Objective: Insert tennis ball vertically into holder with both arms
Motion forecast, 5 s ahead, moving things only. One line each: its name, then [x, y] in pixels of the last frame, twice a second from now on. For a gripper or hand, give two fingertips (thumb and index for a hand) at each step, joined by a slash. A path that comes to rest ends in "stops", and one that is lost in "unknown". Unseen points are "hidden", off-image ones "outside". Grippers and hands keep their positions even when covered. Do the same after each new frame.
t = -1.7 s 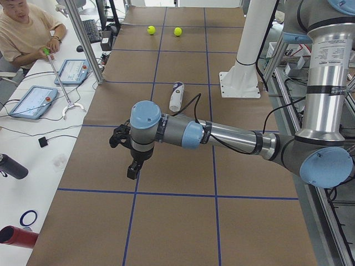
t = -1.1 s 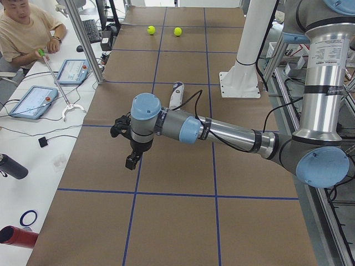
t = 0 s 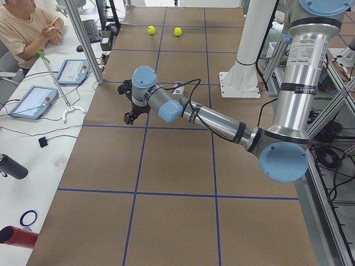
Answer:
hand on the left: [51, 25]/[55, 28] [70, 38]/[76, 42] [78, 43]/[84, 47] stops
hand on the right: [50, 39]/[54, 44] [57, 34]/[61, 38] [60, 32]/[63, 35] [60, 32]/[63, 35] [60, 32]/[63, 35] [60, 32]/[64, 35] [61, 32]/[65, 35] [66, 31]/[71, 34] [78, 27]/[83, 28] [89, 23]/[95, 22] [89, 23]/[94, 22]
robot's left gripper: [131, 123]/[146, 113] [135, 102]/[150, 95] [148, 85]/[163, 81] [160, 72]/[175, 71] [171, 71]/[183, 73] [175, 72]/[188, 73] [175, 78]/[187, 80] [174, 79]/[187, 82] [172, 79]/[184, 81] [171, 84]/[183, 86] [171, 88]/[183, 89]

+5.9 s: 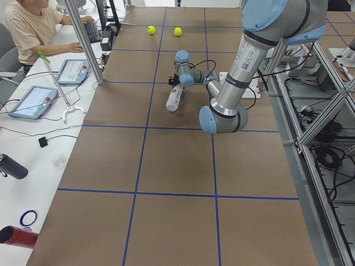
white tennis ball can: [175, 96] [176, 87] [178, 76] [180, 65] [177, 66] [175, 68] [174, 69] [176, 68] [178, 67] stops
hand on the right: [88, 22]/[94, 21] [89, 24]/[95, 23] [88, 23]/[94, 22] [87, 21]/[92, 20] [85, 25]/[91, 23] [84, 28]/[90, 28] [81, 31]/[86, 31] [74, 31]/[79, 32] [69, 32]/[73, 33] stops
robot's left gripper: [173, 88]/[183, 89] [174, 77]/[184, 79] [176, 58]/[187, 58] [177, 45]/[188, 44] [171, 43]/[181, 41] [167, 49]/[177, 46] [166, 56]/[176, 52] [167, 56]/[177, 53] [172, 53]/[182, 49] stops
robot's right gripper: [180, 7]/[181, 3] [180, 7]/[181, 3] [180, 7]/[181, 3] [180, 7]/[181, 3] [180, 7]/[181, 3] [180, 7]/[180, 3] [177, 4]/[177, 1] [176, 4]/outside [175, 13]/[175, 9] [174, 21]/[175, 16] [175, 29]/[176, 25]

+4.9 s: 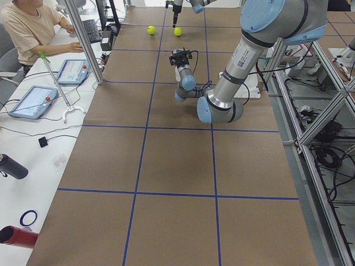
yellow tennis ball: [177, 32] [177, 32] [177, 32] [176, 31] [172, 30] [171, 31] [170, 33] [171, 35] [174, 38] [177, 42] [179, 45]
hand on the left: [78, 43]/[84, 48] [75, 38]/[80, 42] [71, 33]/[76, 36] [45, 13]/[49, 15] [13, 4]/[15, 1] [17, 5]/[19, 1] [20, 5]/[23, 2] [23, 8]/[26, 5] [24, 16]/[29, 16] [25, 24]/[31, 26] [26, 31]/[34, 35]
robot's right gripper: [175, 28]/[175, 24] [178, 33]/[178, 28] [180, 35]/[180, 29] [179, 35]/[178, 30] [173, 32]/[173, 30] [164, 30]/[164, 29] [166, 30]/[168, 29] [173, 38]/[175, 37] [177, 44]/[179, 43] [180, 46]/[182, 44] [180, 46]/[182, 43]

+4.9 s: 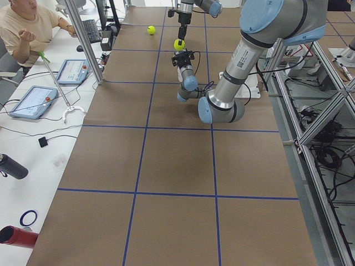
hand on the left: [26, 30]/[33, 35] [26, 31]/[35, 36] [27, 32]/[36, 37] [28, 33]/[37, 39] [30, 36]/[39, 41] [31, 38]/[40, 42] [32, 39]/[41, 44] [32, 39]/[41, 43] [32, 36]/[40, 41] [31, 30]/[37, 36] [30, 22]/[36, 24]
robot's left gripper: [176, 53]/[186, 50] [176, 53]/[186, 50] [176, 53]/[186, 49] [176, 53]/[186, 49] [176, 53]/[186, 49] [175, 54]/[186, 50] [175, 57]/[187, 52] [176, 57]/[188, 53] [177, 56]/[190, 52] [177, 57]/[190, 53] [169, 63]/[182, 59]
robot's right gripper: [180, 46]/[182, 44] [181, 46]/[183, 43] [181, 45]/[183, 42] [181, 44]/[184, 42] [181, 44]/[184, 41] [181, 44]/[183, 41] [180, 44]/[183, 41] [180, 44]/[183, 41] [179, 43]/[182, 40] [176, 41]/[178, 38] [171, 37]/[173, 32]

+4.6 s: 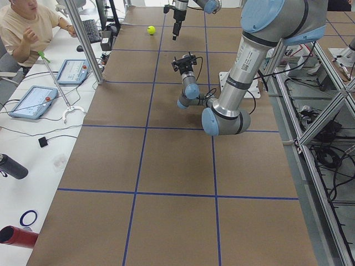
hand on the left: [30, 28]/[36, 35] [30, 21]/[36, 20] [30, 18]/[37, 14] [30, 19]/[37, 14] [30, 19]/[37, 14] [30, 20]/[38, 16] [32, 23]/[39, 21] [34, 26]/[40, 27] [36, 31]/[41, 33] [34, 41]/[39, 44] [32, 52]/[36, 55]
hand on the right: [70, 34]/[74, 38] [70, 34]/[74, 38] [70, 34]/[74, 38] [70, 34]/[74, 38] [70, 34]/[74, 38] [70, 34]/[74, 38] [70, 34]/[74, 38] [70, 34]/[74, 38] [68, 35]/[72, 38] [57, 40]/[61, 43] [46, 44]/[49, 47]
robot's left gripper: [176, 57]/[189, 53] [167, 65]/[180, 61] [169, 74]/[182, 73] [175, 78]/[188, 77] [175, 73]/[188, 72] stops
robot's right gripper: [175, 41]/[177, 37] [171, 35]/[172, 30] [168, 30]/[168, 24] [165, 24]/[165, 18] [159, 22]/[160, 17] [156, 22]/[156, 17] [152, 23]/[153, 17] [148, 25]/[149, 19] [149, 26]/[151, 21] [151, 29]/[152, 24] [152, 32]/[153, 27]

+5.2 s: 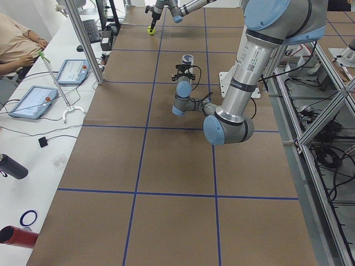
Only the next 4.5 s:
yellow tennis ball: [151, 30] [150, 29] [152, 23] [155, 18] [162, 17] [170, 23] [178, 28] [184, 37] [185, 43] [187, 48]
robot's left gripper: [177, 74]/[190, 74] [177, 75]/[190, 75] [178, 76]/[191, 76] [181, 75]/[194, 75] [183, 73]/[195, 73] stops
robot's right gripper: [152, 32]/[153, 28] [151, 31]/[152, 28] [151, 25]/[153, 22] [155, 18]/[158, 15] [160, 18]/[163, 17] [170, 22]/[173, 22] [177, 28]/[180, 28] [183, 38]/[186, 37] [186, 45]/[189, 43] [186, 50]/[189, 47]

